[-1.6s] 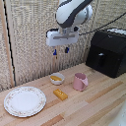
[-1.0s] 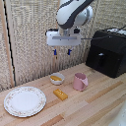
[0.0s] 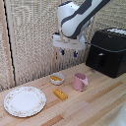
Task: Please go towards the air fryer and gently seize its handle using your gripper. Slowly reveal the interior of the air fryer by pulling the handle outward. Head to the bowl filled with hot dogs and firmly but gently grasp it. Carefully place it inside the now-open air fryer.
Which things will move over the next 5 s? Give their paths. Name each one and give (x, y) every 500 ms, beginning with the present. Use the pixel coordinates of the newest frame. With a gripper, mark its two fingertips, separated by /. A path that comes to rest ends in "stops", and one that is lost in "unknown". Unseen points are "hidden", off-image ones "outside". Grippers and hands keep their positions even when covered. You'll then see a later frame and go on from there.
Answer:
gripper: (75, 56)/(64, 54) (79, 57)/(70, 54) (84, 58)/(76, 55) (90, 56)/(83, 53) (95, 57)/(88, 54) (100, 59)/(93, 56) (102, 59)/(94, 56) (104, 61)/(95, 57) (102, 61)/(98, 60) (102, 62)/(97, 61) (100, 63)/(96, 61)

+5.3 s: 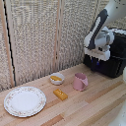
black air fryer basket: (102, 62) (101, 63) (100, 63) (99, 63) (98, 65) (97, 66) (96, 67) stops
gripper: (99, 63)/(95, 62) (96, 63)/(93, 62) (94, 63)/(91, 61) (92, 63)/(89, 62) (92, 64)/(88, 62) (91, 66)/(87, 64) (88, 71)/(84, 69) (88, 70)/(84, 68) (89, 59)/(82, 56) (85, 55)/(76, 52) (80, 56)/(70, 54)

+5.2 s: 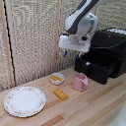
small white bowl: (57, 79) (57, 79) (57, 79) (57, 79) (57, 79) (57, 79) (58, 78) (57, 73) (56, 66) (61, 54) (67, 44)
oval yellow hot dog: (56, 78) (56, 78) (56, 78) (56, 78) (56, 78) (56, 78) (56, 77) (56, 71) (55, 64) (59, 52) (65, 42)
gripper: (77, 58)/(66, 56) (71, 63)/(60, 61) (70, 68)/(60, 67) (71, 73)/(60, 74) (71, 76)/(61, 76) (72, 78)/(62, 79) (68, 80)/(63, 80) (64, 75)/(64, 75) (64, 66)/(63, 65) (67, 54)/(66, 54) (75, 45)/(74, 45)

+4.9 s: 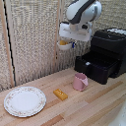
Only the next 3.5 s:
small white bowl: (64, 45) (75, 42) (87, 42) (93, 46) (91, 53) (89, 57) (89, 60) (90, 62)
oval yellow hot dog: (63, 43) (74, 40) (85, 40) (91, 44) (90, 51) (88, 56) (89, 60) (89, 61)
gripper: (73, 47)/(72, 47) (84, 44)/(83, 44) (95, 44)/(94, 44) (102, 47)/(102, 47) (97, 56)/(97, 56) (97, 60)/(96, 60) (97, 63)/(96, 63) (98, 65)/(95, 63)

